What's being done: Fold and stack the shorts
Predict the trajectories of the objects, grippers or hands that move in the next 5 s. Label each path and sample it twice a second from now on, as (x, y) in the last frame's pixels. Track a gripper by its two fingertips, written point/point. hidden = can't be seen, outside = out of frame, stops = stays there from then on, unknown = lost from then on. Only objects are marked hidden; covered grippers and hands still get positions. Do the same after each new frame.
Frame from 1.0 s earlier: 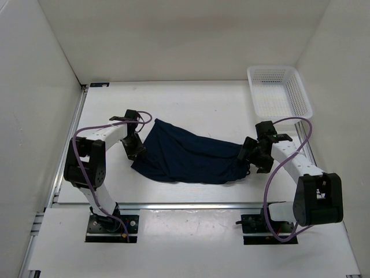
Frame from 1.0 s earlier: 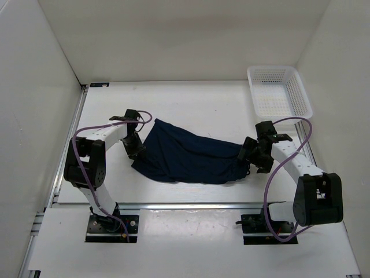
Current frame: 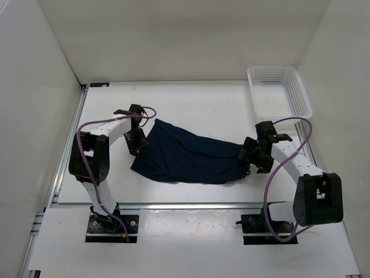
navy blue shorts: (187, 157) (187, 157) (187, 157) (187, 157) (190, 157) (195, 156) (198, 158) (193, 159) (189, 160) (184, 160) (182, 161)
robot's left gripper: (139, 157)/(146, 154) (139, 160)/(143, 158) (139, 157)/(139, 157) (132, 166)/(145, 161) (132, 148)/(143, 143) (144, 154)/(153, 150) (148, 164)/(158, 160) (147, 163)/(155, 160) (146, 163)/(155, 159) (141, 152)/(152, 148) (162, 160)/(176, 159)
robot's right gripper: (239, 162)/(257, 171) (239, 163)/(257, 171) (239, 163)/(257, 171) (238, 164)/(255, 172) (239, 166)/(243, 168) (248, 158)/(250, 159) (244, 138)/(246, 138) (217, 139)/(219, 139) (169, 149)/(188, 143) (212, 153)/(224, 153) (220, 152)/(238, 154)

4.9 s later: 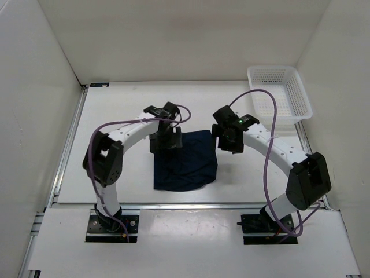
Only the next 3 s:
navy blue shorts: (184, 160) (178, 161) (172, 163) (169, 164) (169, 164) (182, 163) (187, 162)
robot's left gripper: (160, 156)/(178, 154) (165, 155)/(166, 154) (146, 162)/(155, 159) (127, 158)/(142, 150) (128, 167)/(140, 159) (128, 162)/(141, 154) (118, 138)/(134, 129)
robot's right gripper: (214, 150)/(232, 152) (232, 150)/(250, 154) (231, 154)/(248, 157) (196, 160)/(211, 159) (195, 162)/(196, 162) (212, 161)/(217, 162) (243, 135)/(263, 143)

